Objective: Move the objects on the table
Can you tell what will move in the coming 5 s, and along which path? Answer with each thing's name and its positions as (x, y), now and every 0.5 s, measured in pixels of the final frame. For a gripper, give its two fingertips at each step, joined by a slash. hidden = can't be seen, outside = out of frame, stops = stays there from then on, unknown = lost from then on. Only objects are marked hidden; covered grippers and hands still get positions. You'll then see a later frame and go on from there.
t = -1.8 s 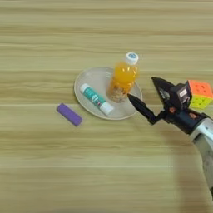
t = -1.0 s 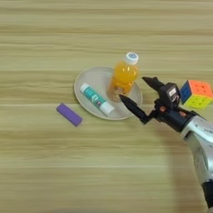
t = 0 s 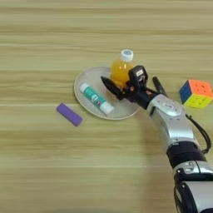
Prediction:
orange juice bottle: (121, 76) (146, 55) (152, 53) (145, 57) (140, 55) (139, 53) (138, 50) (143, 44) (172, 26) (206, 32) hidden
green and white glue stick: (97, 99) (97, 99) (97, 99) (105, 101) (111, 104) (114, 105) (118, 105) (118, 108) stops
round grey plate: (108, 93) (108, 93) (108, 93) (112, 96) (115, 98) (117, 97) (120, 97) stops
black robot gripper: (101, 77)/(122, 66) (125, 52)/(149, 44) (133, 49)/(157, 43) (127, 54)/(150, 46) (124, 53)/(146, 45) (123, 50)/(145, 43) (122, 47)/(144, 40) (127, 41)/(149, 35) (156, 19)/(179, 16) (195, 21)/(211, 20) outside

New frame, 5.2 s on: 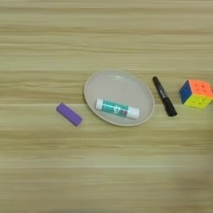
orange juice bottle: hidden hidden (211, 96) (211, 92) hidden hidden (211, 97) (211, 96) hidden hidden (190, 26)
colourful puzzle cube: (197, 94) (195, 93) (190, 91) (187, 90) (189, 90) (189, 90) (188, 90) stops
black robot gripper: outside outside (206, 79)/(211, 78) (203, 78)/(211, 76) outside outside (206, 86)/(211, 85) (206, 84)/(211, 84) (211, 85)/(211, 85) outside (169, 18)/(200, 16)

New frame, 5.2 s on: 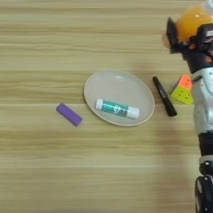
orange juice bottle: (190, 26) (127, 55) (120, 67) (122, 73) stops
black robot gripper: (169, 18)/(200, 16) (109, 53)/(133, 45) (103, 66)/(125, 57) (104, 72)/(127, 62) (103, 74)/(132, 63) (109, 81)/(139, 70) (114, 92)/(143, 79) (119, 102)/(146, 88) (117, 109)/(142, 93) (115, 112)/(138, 96) (114, 112)/(136, 96)

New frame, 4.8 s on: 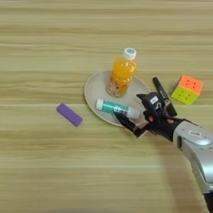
green and white glue stick: (118, 109) (118, 110) (119, 109) (115, 103) (115, 102) (112, 99) (118, 82) (187, 39) (208, 55) hidden (211, 98)
black robot gripper: (114, 112)/(136, 95) (113, 113)/(135, 97) (115, 115)/(130, 102) (117, 113)/(126, 105) (116, 112)/(126, 105) (114, 110)/(124, 103) (118, 95)/(128, 87) (180, 54)/(196, 49) (201, 65)/(211, 61) outside (208, 105)/(211, 101)

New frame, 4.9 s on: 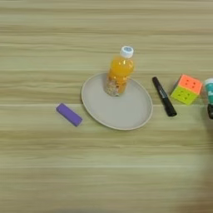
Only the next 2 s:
green and white glue stick: (211, 98) (210, 99) (209, 98) (207, 98) (206, 99)
black robot gripper: (209, 104)/(211, 101) (206, 106)/(211, 102) (205, 106)/(211, 101) (201, 103)/(211, 98) (197, 99)/(211, 94)

